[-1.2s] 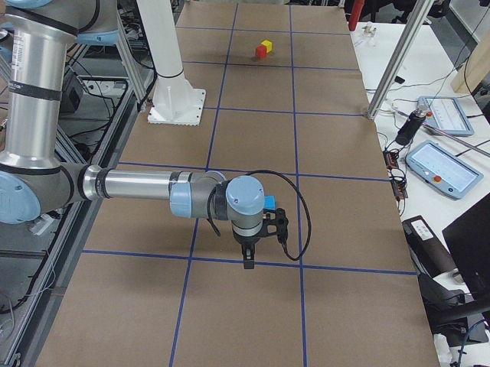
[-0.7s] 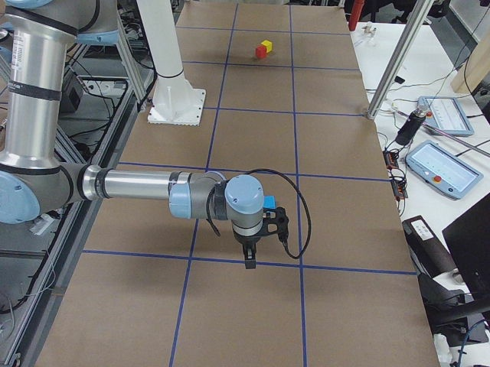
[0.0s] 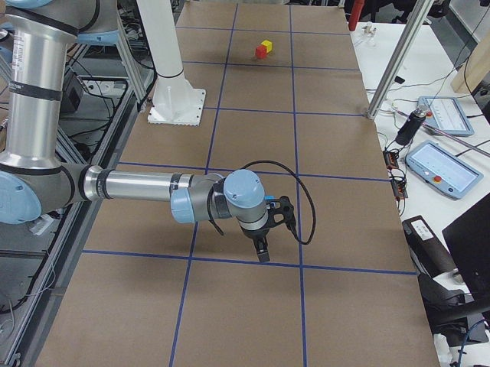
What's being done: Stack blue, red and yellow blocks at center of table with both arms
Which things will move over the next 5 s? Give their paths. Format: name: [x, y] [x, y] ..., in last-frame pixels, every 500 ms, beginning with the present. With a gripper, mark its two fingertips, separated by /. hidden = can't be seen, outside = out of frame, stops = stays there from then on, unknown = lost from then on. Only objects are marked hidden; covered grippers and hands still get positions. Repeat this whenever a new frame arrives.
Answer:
blue block: [268, 204] [268, 204] [268, 204] [268, 204] [268, 204] [267, 203] [267, 202] [267, 200] [268, 198] [269, 188] [272, 157]
robot's right gripper: [261, 228]/[268, 254] [264, 214]/[272, 240] [270, 198]/[275, 222] [271, 192]/[274, 211] [267, 189]/[271, 207] [268, 191]/[273, 209] [270, 194]/[274, 212] [271, 199]/[274, 217] [269, 194]/[271, 204] [281, 167]/[284, 176] [290, 129]/[291, 136]

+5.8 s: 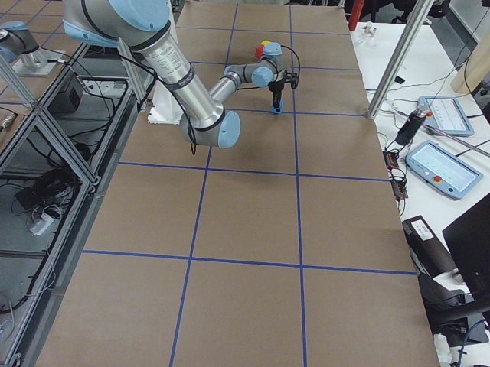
robot's left gripper: outside outside outside outside [291, 1]/[286, 7] [286, 21]/[280, 27] [278, 39]/[271, 45] [270, 50]/[262, 56] [266, 54]/[258, 59] stops
robot's right gripper: [280, 106]/[279, 112] [276, 107]/[276, 113] [279, 97]/[278, 109] [303, 91]/[303, 105] [318, 106]/[322, 122] [321, 141]/[331, 160] [308, 182]/[321, 205] [299, 198]/[310, 223] stops

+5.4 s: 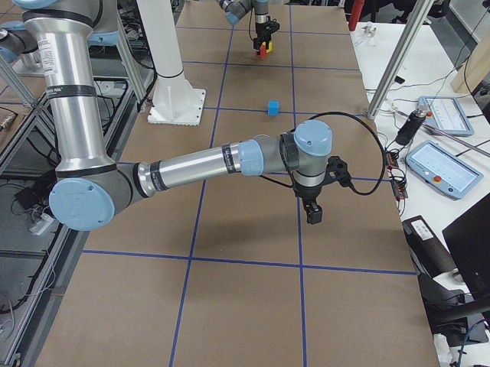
red block: [261, 52] [261, 52] [261, 52] [261, 51] [262, 51] [266, 52] [270, 53] [274, 60] [275, 76] [276, 92] [275, 96]
robot's left gripper: [268, 52]/[260, 58] [269, 51]/[261, 57] [266, 49]/[259, 55] [265, 50]/[258, 55] [266, 51]/[259, 57] [264, 52]/[260, 56] [270, 53]/[266, 56] [278, 64]/[276, 69] [281, 85]/[279, 90] [280, 93]/[279, 99] [277, 97]/[275, 103]
robot's right gripper: [300, 197]/[311, 221] [299, 197]/[311, 222] [299, 198]/[310, 222] [299, 199]/[310, 223] [298, 200]/[310, 224] [295, 205]/[305, 230] [271, 227]/[278, 253] [264, 235]/[269, 261] stops

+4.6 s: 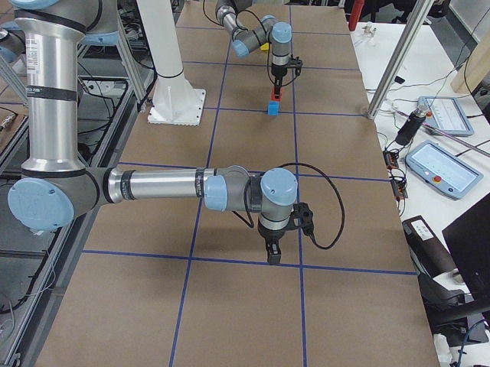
robot's left gripper: [279, 94]/[278, 100] [277, 97]/[275, 103] [277, 97]/[275, 104] [277, 97]/[275, 104] [277, 93]/[275, 105] [279, 86]/[276, 97] [280, 60]/[273, 69] [281, 38]/[271, 46] [278, 31]/[267, 38] [278, 35]/[266, 40] [276, 37]/[264, 42]

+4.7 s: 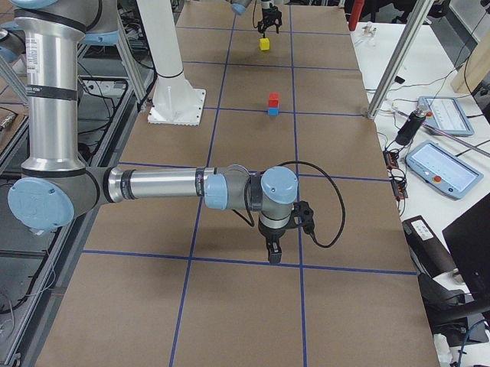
yellow block: [264, 44] [264, 44] [264, 44] [265, 44] [266, 45] [270, 47] [275, 49] [274, 63] [273, 79] [272, 89] [274, 90]
robot's left gripper: [277, 37]/[265, 41] [275, 38]/[263, 42] [272, 41]/[260, 45] [270, 47]/[259, 49] [269, 49]/[262, 51] [275, 51]/[271, 54] [278, 54]/[276, 58] [267, 73]/[266, 78] [271, 87]/[270, 94] [275, 88]/[275, 95] [278, 91]/[277, 97]

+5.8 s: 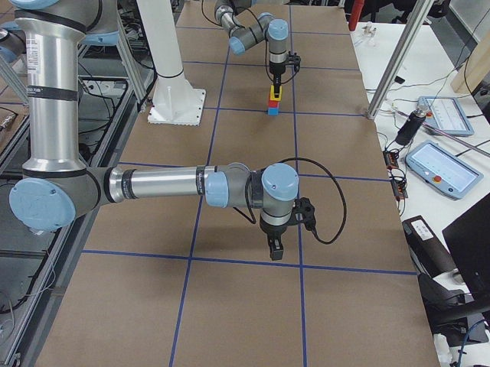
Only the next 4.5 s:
robot's left gripper: [278, 90]/[278, 99] [282, 78]/[280, 89] [288, 43]/[284, 51] [293, 7]/[286, 14] outside outside/[269, 0] outside outside stops

